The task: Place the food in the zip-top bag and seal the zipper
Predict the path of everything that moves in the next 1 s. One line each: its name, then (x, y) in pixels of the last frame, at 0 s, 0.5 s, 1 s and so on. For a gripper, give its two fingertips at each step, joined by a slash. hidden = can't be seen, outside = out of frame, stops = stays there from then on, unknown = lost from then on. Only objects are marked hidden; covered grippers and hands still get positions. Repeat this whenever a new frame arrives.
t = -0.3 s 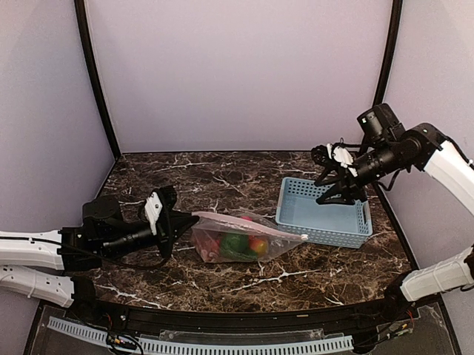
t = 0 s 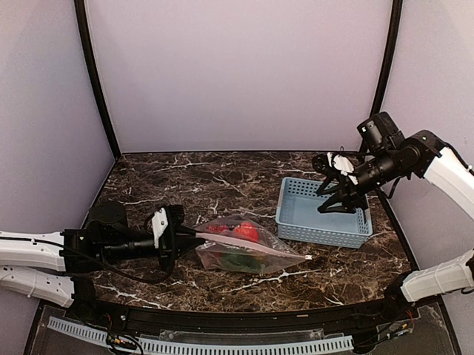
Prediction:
clear zip-top bag with food: (244, 245) (236, 258) (234, 271)
robot's left gripper: (202, 234)/(204, 239) (177, 210)/(190, 239) (154, 171)/(181, 198)
robot's right gripper: (320, 210)/(318, 194) (321, 191)/(324, 172) (333, 151)/(353, 135)

